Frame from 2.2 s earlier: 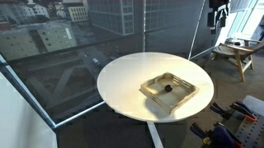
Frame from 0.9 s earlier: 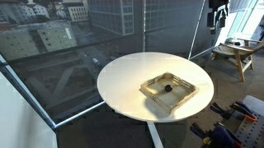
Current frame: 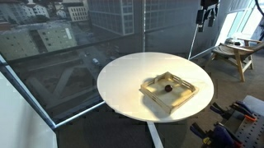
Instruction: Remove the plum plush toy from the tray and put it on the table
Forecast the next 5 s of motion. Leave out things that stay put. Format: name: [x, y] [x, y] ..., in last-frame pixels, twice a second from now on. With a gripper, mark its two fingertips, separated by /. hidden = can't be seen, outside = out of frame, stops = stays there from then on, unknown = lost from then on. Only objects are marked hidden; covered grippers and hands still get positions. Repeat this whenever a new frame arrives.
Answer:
gripper: [211, 27]/[202, 32] [199, 27]/[190, 30] [190, 28]/[181, 30] [185, 30]/[176, 33] [181, 35]/[172, 37] [180, 40]/[172, 43] [178, 45]/[170, 48] [175, 50]/[168, 54] [174, 56]/[166, 60] [174, 60]/[167, 64] [174, 60]/[167, 64]

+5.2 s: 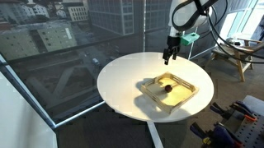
gripper: [174, 60]/[167, 64] [174, 60]/[167, 65] [173, 62]/[165, 67] [172, 68]/[165, 73] [173, 72]/[166, 78] [173, 76]/[166, 81] [173, 78]/[166, 84] [174, 80]/[167, 86] [173, 82]/[167, 87] [172, 83]/[165, 88] [172, 83]/[165, 89]

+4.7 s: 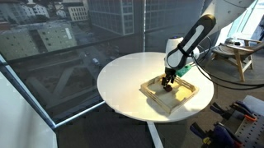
dark purple plum plush toy: [168, 88] [168, 88] [168, 88] [168, 88] [168, 88] [168, 86] [168, 83] [167, 81] [169, 79] [171, 77] [174, 75]
gripper: [172, 83]/[165, 88] [172, 84]/[165, 89] [172, 84]/[165, 89] [170, 86]/[166, 89] [170, 86]/[166, 89] [170, 84]/[166, 87] [170, 81]/[166, 84] [170, 78]/[165, 81] [170, 76]/[166, 80] [173, 75]/[169, 78] [177, 73]/[172, 76]

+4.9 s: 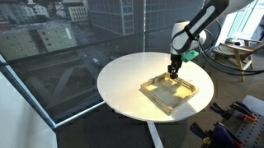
dark purple plum plush toy: [174, 76] [177, 74] [181, 73] [182, 73] [182, 73] [182, 73] [184, 72] [186, 70] [188, 68] [189, 68] [189, 70]
gripper: [176, 74]/[172, 76] [180, 72]/[175, 75] [183, 71]/[179, 74] [185, 71]/[180, 74] [185, 71]/[180, 74] [185, 71]/[180, 74] [186, 70]/[181, 72] [188, 68]/[183, 70] [191, 67]/[185, 68] [192, 67]/[186, 69] [192, 69]/[186, 70]

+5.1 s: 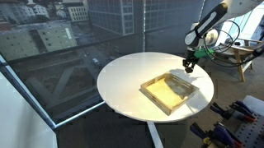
dark purple plum plush toy: [189, 70] [189, 71] [190, 72] [191, 74] [192, 75] [203, 74] [205, 71] [199, 66] stops
gripper: [192, 69]/[186, 71] [192, 70]/[187, 72] [193, 71]/[187, 73] [193, 72]/[187, 73] [193, 71]/[187, 73] [194, 70]/[186, 73] [194, 70]/[186, 73] [194, 68]/[185, 70] [193, 65]/[185, 67] [194, 62]/[185, 64] [193, 61]/[185, 64]

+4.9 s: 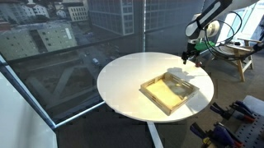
gripper: [194, 62]/[185, 64] [193, 60]/[185, 62] [195, 57]/[187, 60] [195, 55]/[186, 58] [193, 54]/[184, 57] [190, 54]/[181, 57] [185, 54]/[176, 57] [182, 55]/[173, 58] stops

